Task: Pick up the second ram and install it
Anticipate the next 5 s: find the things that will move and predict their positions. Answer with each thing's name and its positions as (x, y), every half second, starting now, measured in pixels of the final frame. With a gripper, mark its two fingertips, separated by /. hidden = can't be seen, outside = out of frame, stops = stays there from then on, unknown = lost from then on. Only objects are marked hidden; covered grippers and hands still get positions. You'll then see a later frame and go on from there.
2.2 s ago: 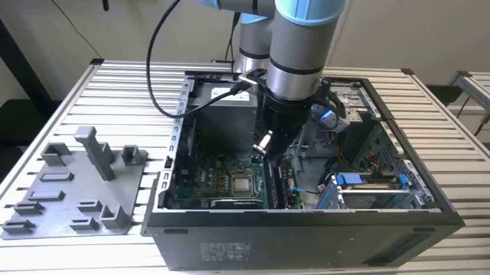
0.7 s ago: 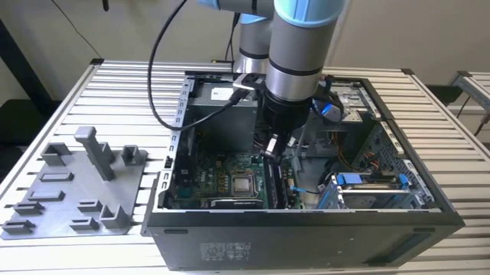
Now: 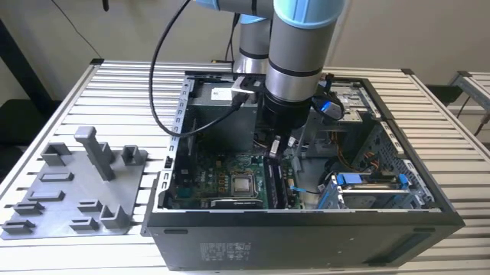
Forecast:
gripper: (275, 162)/(275, 163) (275, 163)/(274, 163) (274, 163)/(274, 163) (274, 163)/(274, 163) (274, 164)/(274, 164) (274, 166)/(274, 166) (274, 166)/(274, 166) (275, 168)/(275, 168) (275, 170)/(275, 170) stops

